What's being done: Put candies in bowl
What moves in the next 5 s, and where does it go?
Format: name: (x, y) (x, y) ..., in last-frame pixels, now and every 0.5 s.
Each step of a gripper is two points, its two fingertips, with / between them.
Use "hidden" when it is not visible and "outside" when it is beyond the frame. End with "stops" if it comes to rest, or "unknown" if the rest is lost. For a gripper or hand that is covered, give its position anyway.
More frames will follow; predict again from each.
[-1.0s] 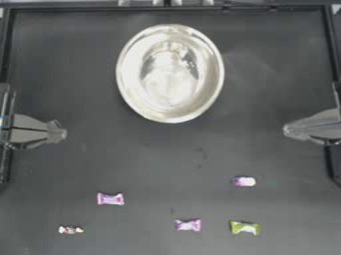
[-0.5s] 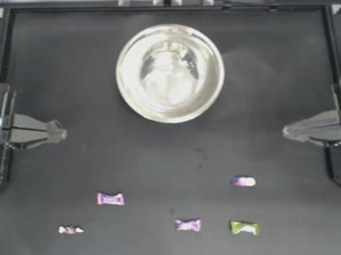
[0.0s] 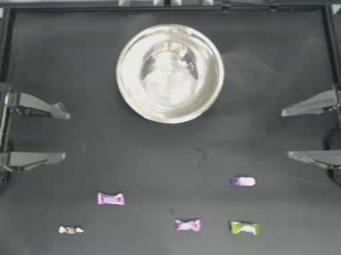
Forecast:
red, white and black wrapped candy: (71, 230) (71, 230) (71, 230) (71, 230) hidden hidden hidden hidden hidden (82, 215) (91, 154)
left gripper: (69, 116)/(65, 155) (61, 125)/(56, 166) (58, 157)/(55, 196) (59, 180)/(57, 218) (65, 193)/(62, 227) (70, 206)/(68, 237) (77, 216)/(74, 243) (78, 223)/(76, 238) (79, 228)/(78, 233) (85, 215)/(85, 220) (94, 151)/(96, 155)

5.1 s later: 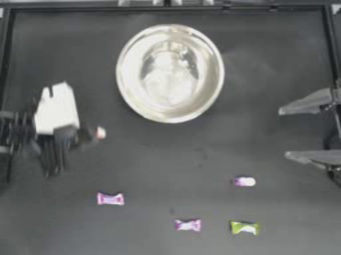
red, white and black wrapped candy: (93, 135) (118, 85) hidden hidden (187, 70) stops
left gripper: (97, 132)/(99, 137) (123, 81)/(124, 85) (156, 58)/(157, 63) (171, 54)/(173, 60) (164, 47)/(171, 74) (131, 61)/(137, 91) (83, 99)/(83, 130) (66, 121)/(63, 152) (66, 122)/(63, 152) (64, 122)/(62, 152) (63, 123)/(60, 152)
right gripper: (279, 112)/(285, 154) (278, 112)/(285, 154) (278, 113)/(285, 154) (278, 113)/(285, 154) (279, 113)/(285, 154) (283, 112)/(289, 154) (288, 113)/(295, 154) (283, 118)/(289, 157) (269, 133)/(272, 167) (258, 145)/(260, 175) (247, 157)/(249, 183)

